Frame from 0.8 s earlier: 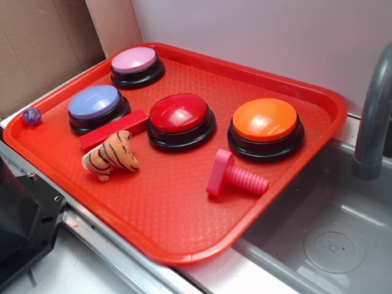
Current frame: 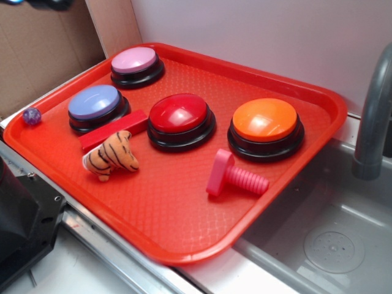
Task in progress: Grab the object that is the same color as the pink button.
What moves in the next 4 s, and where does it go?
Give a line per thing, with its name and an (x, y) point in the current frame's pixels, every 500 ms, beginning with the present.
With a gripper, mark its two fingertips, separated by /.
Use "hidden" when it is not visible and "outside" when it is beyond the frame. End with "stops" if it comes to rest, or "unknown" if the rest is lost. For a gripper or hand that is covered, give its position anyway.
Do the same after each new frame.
pink plastic toy bolt: (233, 176) (233, 176) (233, 176) (233, 176) (230, 176) (226, 175) (216, 160) (172, 86) (88, 18)
robot's right gripper: (28, 7)/(65, 10) (120, 55)/(162, 56) (178, 107)/(224, 111) (206, 152)/(252, 155) (215, 169)/(255, 174) (228, 170)/(248, 173) (210, 152)/(229, 155) (168, 81)/(186, 82) (79, 11)/(96, 12)

